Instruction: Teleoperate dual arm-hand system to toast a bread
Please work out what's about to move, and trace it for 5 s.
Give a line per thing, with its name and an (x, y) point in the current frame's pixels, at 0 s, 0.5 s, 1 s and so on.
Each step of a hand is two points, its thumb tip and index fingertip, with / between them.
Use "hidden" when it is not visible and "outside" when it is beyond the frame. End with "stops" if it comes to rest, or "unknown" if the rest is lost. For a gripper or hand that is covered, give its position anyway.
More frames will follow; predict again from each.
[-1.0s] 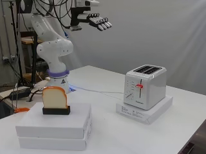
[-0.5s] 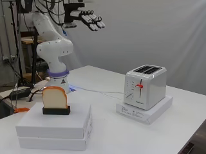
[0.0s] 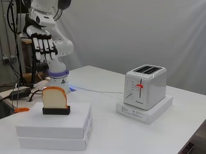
slice of bread: (55, 99) (55, 99) (55, 99) (56, 99) (69, 90) (119, 60) (147, 55) (156, 52) (157, 49) (153, 57) (150, 62)
five-fingered robot hand: (56, 53)/(53, 59) (53, 76)/(51, 87) (58, 84)/(58, 93) (59, 89)/(61, 95) (69, 82)/(73, 84) (115, 52)/(124, 52) (141, 48)/(151, 48) (150, 47)/(159, 46) (148, 44)/(159, 44) (143, 50)/(155, 51) (140, 56)/(153, 59)

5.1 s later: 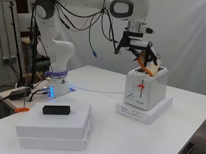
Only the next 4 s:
slice of bread: (149, 63) (151, 59) (151, 65) (152, 70) (152, 71) (152, 71) (152, 71) (152, 78) (152, 78)
red toaster lever: (140, 87) (139, 86) (139, 86) (139, 86) (139, 86) hidden hidden (140, 96) (139, 95)
five-fingered robot hand: (139, 57)/(153, 61) (140, 53)/(152, 54) (140, 43)/(154, 45) (140, 34)/(157, 37) (122, 45)/(136, 48) (137, 80)/(152, 85) (136, 87)/(150, 98) (136, 96)/(146, 113) (130, 49)/(145, 52)

